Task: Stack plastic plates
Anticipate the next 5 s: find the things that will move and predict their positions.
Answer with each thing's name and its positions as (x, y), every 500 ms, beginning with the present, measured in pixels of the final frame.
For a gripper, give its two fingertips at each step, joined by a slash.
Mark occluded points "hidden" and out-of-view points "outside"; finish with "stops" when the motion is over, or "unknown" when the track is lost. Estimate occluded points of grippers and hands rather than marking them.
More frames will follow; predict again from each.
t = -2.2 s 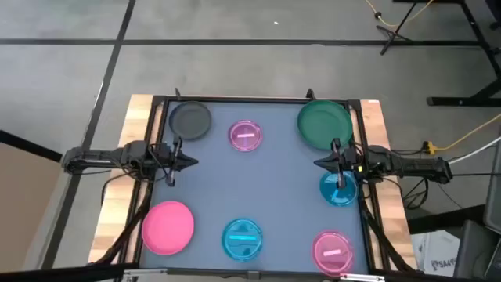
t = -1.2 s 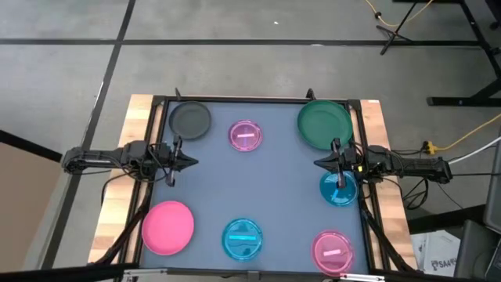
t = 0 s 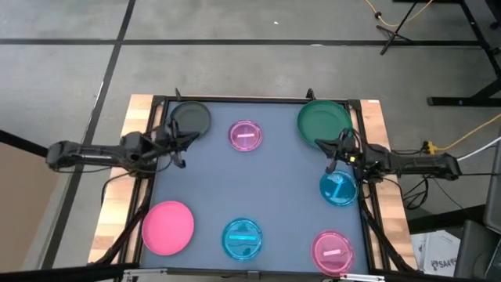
large green plate: (325, 125) (325, 125) (325, 125) (325, 125) (325, 125) (325, 125) (325, 125) (325, 124) (316, 120) (305, 114) (288, 128)
robot's left gripper: (201, 133)/(201, 133) (233, 124)/(233, 124) (270, 123)/(270, 123) (294, 124)/(294, 125) (303, 128)/(305, 134) (307, 133)/(308, 140) (305, 135)/(305, 142) (305, 136)/(304, 144) (305, 139)/(304, 143) (305, 142)/(305, 142) (304, 150)/(304, 150)

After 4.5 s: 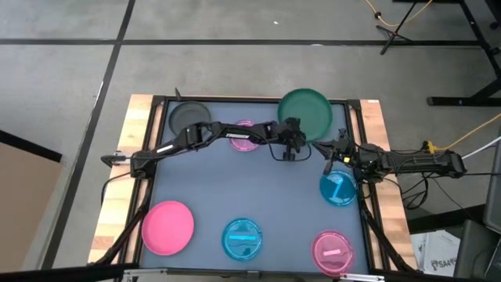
large green plate: (305, 114) (288, 128) (271, 142) (254, 155) (254, 168) (253, 181) stops
robot's left gripper: (305, 142)/(305, 142) (304, 150)/(304, 150) (285, 166)/(285, 166) (258, 188)/(258, 188) (249, 209)/(249, 209) (250, 212)/(250, 212) (250, 211)/(250, 212) (245, 207)/(244, 214) (214, 211)/(215, 217) (193, 219)/(197, 223) (192, 223)/(197, 228)

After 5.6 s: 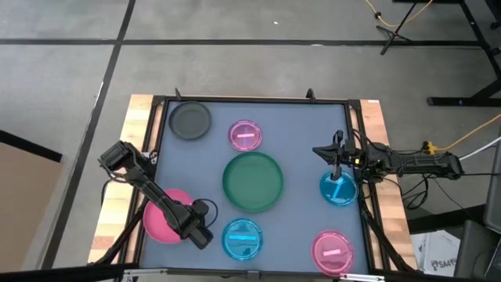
opaque pink plate: (169, 216) (173, 210) (205, 187) (244, 176) (260, 178) (256, 181) stops
robot's left gripper: (192, 224)/(195, 227) (192, 225)/(192, 225) (208, 209)/(208, 209) (245, 198)/(245, 198) (257, 203)/(257, 203) (249, 203)/(249, 203) (249, 203)/(249, 204) (249, 197)/(248, 203) (239, 178)/(238, 184) (214, 158)/(215, 164) (203, 143)/(205, 147)

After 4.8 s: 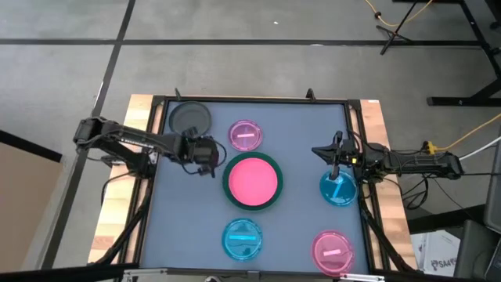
dark gray plate: (190, 121) (190, 121) (190, 121) (188, 118) (186, 122) (186, 122) (186, 122) (186, 118) (194, 123) (214, 139) (236, 157)
robot's left gripper: (205, 145)/(208, 151) (199, 135)/(202, 140) (195, 131)/(198, 136) (195, 133)/(198, 137) (200, 133)/(202, 136) (196, 134)/(198, 138) (196, 134)/(198, 137) (196, 134)/(196, 135) (200, 139)/(201, 139) (220, 152)/(220, 152) (240, 178)/(240, 179)

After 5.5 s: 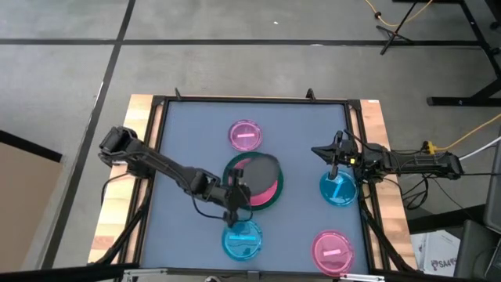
robot's left gripper: (249, 196)/(249, 197) (251, 200)/(251, 201) (248, 198)/(247, 199) (248, 194)/(248, 196) (250, 202)/(248, 209) (243, 219)/(244, 226) (223, 226)/(226, 232) (226, 222)/(229, 228) (230, 225)/(233, 230) (233, 225)/(234, 227) (235, 224)/(235, 224)

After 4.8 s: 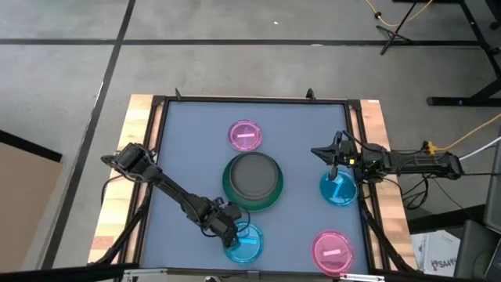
translucent blue plate: (243, 242) (245, 242) (255, 216) (257, 189) (256, 174) (255, 178) stops
robot's left gripper: (234, 224)/(234, 225) (239, 221)/(239, 222) (251, 198)/(251, 198) (254, 168)/(254, 168) (253, 152)/(253, 152) (256, 159)/(256, 159) (255, 157)/(255, 160) (245, 145)/(246, 150) (230, 122)/(232, 124) stops

